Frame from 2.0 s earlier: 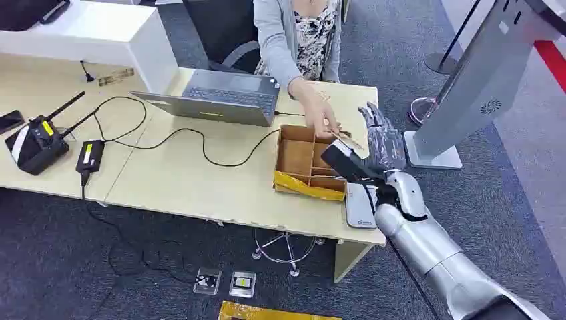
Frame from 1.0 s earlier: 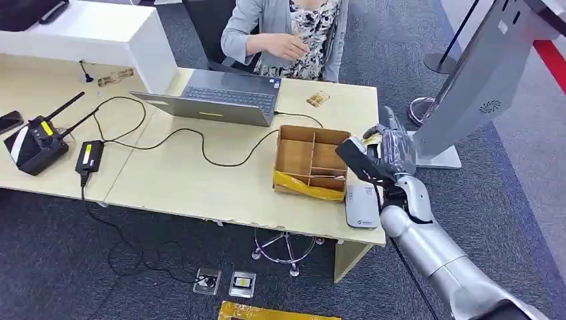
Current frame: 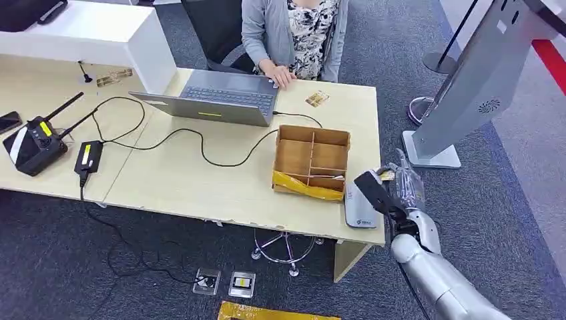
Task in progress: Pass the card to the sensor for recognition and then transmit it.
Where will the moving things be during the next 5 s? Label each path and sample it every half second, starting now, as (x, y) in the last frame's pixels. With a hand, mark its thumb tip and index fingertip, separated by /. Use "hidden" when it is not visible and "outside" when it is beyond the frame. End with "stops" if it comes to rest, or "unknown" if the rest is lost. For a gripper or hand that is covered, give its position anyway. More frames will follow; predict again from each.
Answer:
yellow printed card: (386, 176) (399, 198) (413, 210) (425, 194) (403, 203) (390, 196) (386, 193) (385, 196) (381, 194) (382, 186) (366, 164)
robot hand: (381, 181)/(378, 171) (395, 202)/(392, 193) (410, 216)/(409, 205) (422, 199)/(417, 187) (400, 209)/(394, 196) (388, 201)/(383, 190) (384, 198)/(380, 187) (384, 202)/(379, 191) (379, 200)/(374, 190) (379, 191)/(377, 182) (364, 170)/(362, 160)
human hand: (295, 77)/(290, 87) (295, 77)/(290, 86) (295, 77)/(290, 86) (295, 77)/(290, 86) (295, 77)/(290, 87) (295, 77)/(290, 87) (295, 77)/(290, 87) (295, 77)/(291, 87) (295, 77)/(290, 87) (295, 77)/(290, 87) (308, 90)/(304, 103)

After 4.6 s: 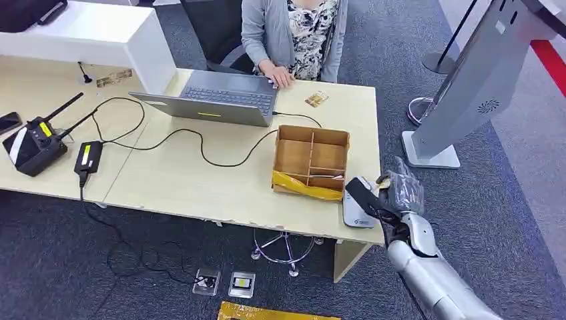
yellow printed card: (382, 184) (361, 160) (341, 135) (331, 116) (328, 104) (327, 110) stops
robot hand: (378, 189)/(378, 180) (360, 166)/(358, 155) (342, 142)/(339, 129) (327, 133)/(331, 111) (317, 134)/(333, 98) (328, 132)/(352, 99) (320, 184)/(350, 142) (316, 198)/(334, 155) (307, 198)/(318, 156) stops
human hand: (295, 77)/(290, 87) (311, 93)/(307, 108) (327, 109)/(324, 129) (331, 108)/(328, 127) (326, 96)/(322, 110) (310, 75)/(309, 83) (298, 73)/(297, 81) stops

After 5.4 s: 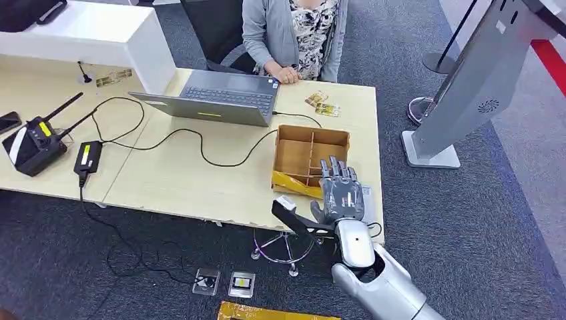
thin pale card: (328, 177) (328, 177) (328, 177) (328, 177) (328, 177) (327, 178) (325, 180) (325, 180) hidden (316, 126) (309, 123)
robot hand: (314, 202)/(323, 161) (317, 198)/(326, 157) (318, 198)/(326, 158) (318, 197)/(326, 159) (315, 195)/(321, 159) (316, 192)/(319, 167) (317, 188)/(318, 177) (321, 175)/(322, 164) (330, 143)/(332, 131) (318, 125)/(319, 112) (309, 126)/(306, 116)
human hand: (298, 73)/(297, 81) (298, 73)/(297, 81) (298, 73)/(297, 81) (298, 73)/(297, 81) (298, 73)/(297, 81) (298, 73)/(297, 81) (298, 73)/(297, 81) (298, 73)/(297, 81) (298, 73)/(297, 81) (314, 86)/(300, 117) (311, 112)/(304, 131)

